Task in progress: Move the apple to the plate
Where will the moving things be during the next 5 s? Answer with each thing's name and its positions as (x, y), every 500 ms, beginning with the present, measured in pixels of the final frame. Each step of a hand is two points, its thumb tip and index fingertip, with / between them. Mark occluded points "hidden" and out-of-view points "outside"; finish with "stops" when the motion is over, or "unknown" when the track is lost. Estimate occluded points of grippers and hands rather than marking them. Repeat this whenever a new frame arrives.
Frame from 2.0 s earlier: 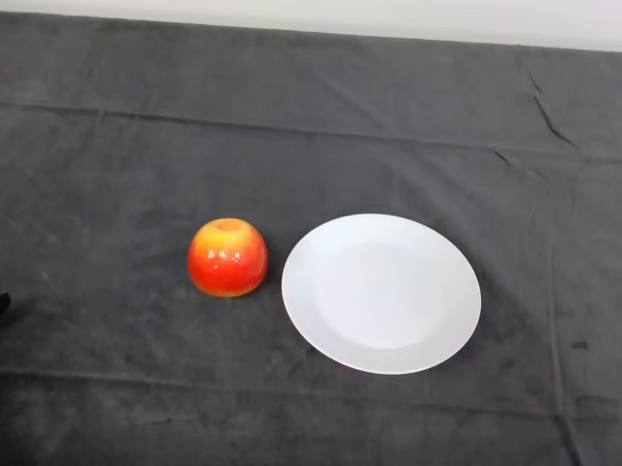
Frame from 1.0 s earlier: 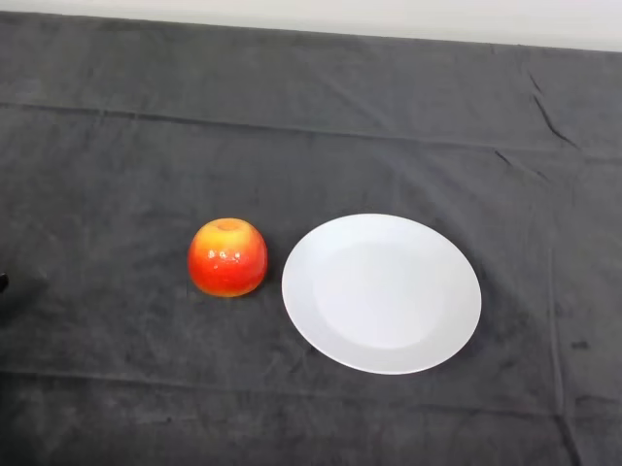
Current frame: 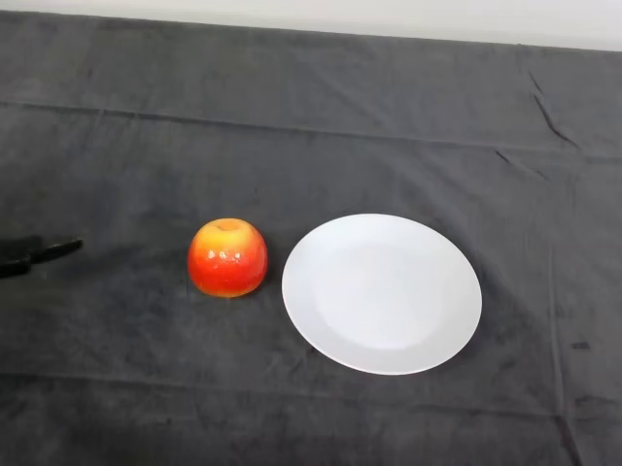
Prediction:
red and yellow apple: (227, 257) (227, 257) (227, 257) (227, 257) (227, 257) (227, 257) (240, 261) (238, 204) (285, 197) (343, 225) (389, 251)
black robot hand: (81, 243)/(0, 102) (141, 275)/(3, 110) (185, 296)/(79, 121) (224, 302)/(134, 123) (260, 300)/(193, 116) (272, 323)/(224, 148) (277, 303)/(277, 217) (275, 250)/(277, 160) (321, 242)/(324, 151) (370, 278)/(392, 185) (411, 309)/(447, 216)

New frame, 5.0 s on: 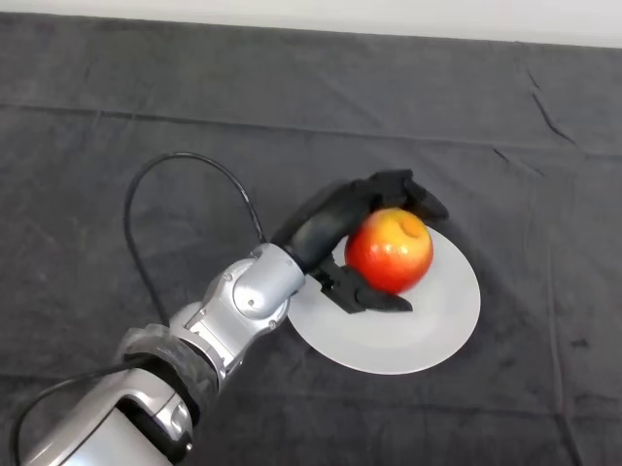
red and yellow apple: (389, 251) (397, 282) (396, 289) (390, 293) stops
black robot hand: (411, 309)/(447, 216) (415, 340)/(457, 251) (414, 348)/(456, 259) (402, 377)/(447, 207) (361, 337)/(379, 153) (288, 234)/(232, 34) (189, 152)/(44, 0) (80, 146)/(0, 0) outside outside outside

